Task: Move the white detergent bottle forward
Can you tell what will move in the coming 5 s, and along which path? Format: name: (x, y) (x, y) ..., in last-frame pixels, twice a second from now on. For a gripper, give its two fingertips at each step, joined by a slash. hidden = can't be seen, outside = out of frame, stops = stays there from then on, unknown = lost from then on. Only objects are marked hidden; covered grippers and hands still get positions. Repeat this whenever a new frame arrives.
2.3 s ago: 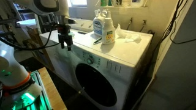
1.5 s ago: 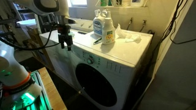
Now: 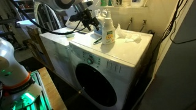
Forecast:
white detergent bottle with orange logo: (108, 32) (108, 32) (108, 32) (108, 32) (108, 32) (109, 32) (112, 30) (117, 27) (127, 26) (129, 43) (129, 45)
gripper: (98, 30)/(91, 31) (103, 29)/(95, 29) (106, 28)/(99, 27) (110, 26)/(104, 24) (111, 26)/(105, 25) (112, 28)/(107, 27) (113, 27)/(107, 26) (120, 21)/(114, 20) (131, 16)/(126, 16) (133, 6)/(131, 7) (126, 8)/(125, 7)

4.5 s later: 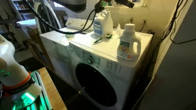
gripper: (133, 5)/(131, 5) (126, 9)/(125, 8) (118, 17)/(120, 17) (115, 30)/(117, 28) (115, 40)/(118, 37) (118, 46)/(120, 42) (121, 47)/(123, 42) (123, 44)/(124, 39) (125, 45)/(128, 40) (123, 46)/(129, 40) (125, 44)/(130, 40)

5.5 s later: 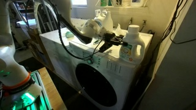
white detergent bottle with orange logo: (133, 46) (132, 40) (132, 35) (132, 36) (132, 36) (131, 32) (135, 29) (137, 28) (138, 28) (137, 28) (136, 28)
gripper: (127, 44)/(131, 41) (129, 40)/(132, 37) (130, 32)/(131, 29) (130, 34)/(130, 31) (128, 35)/(129, 32) (127, 31)/(127, 28) (133, 29)/(131, 26) (136, 28)/(134, 24) (137, 27)/(134, 25) (136, 26)/(133, 22) (134, 21)/(131, 20)

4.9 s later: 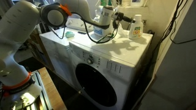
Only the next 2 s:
gripper: (135, 22)/(132, 20) (129, 17)/(125, 16) (123, 16)/(118, 16) (116, 20)/(109, 21) (109, 19)/(102, 20)

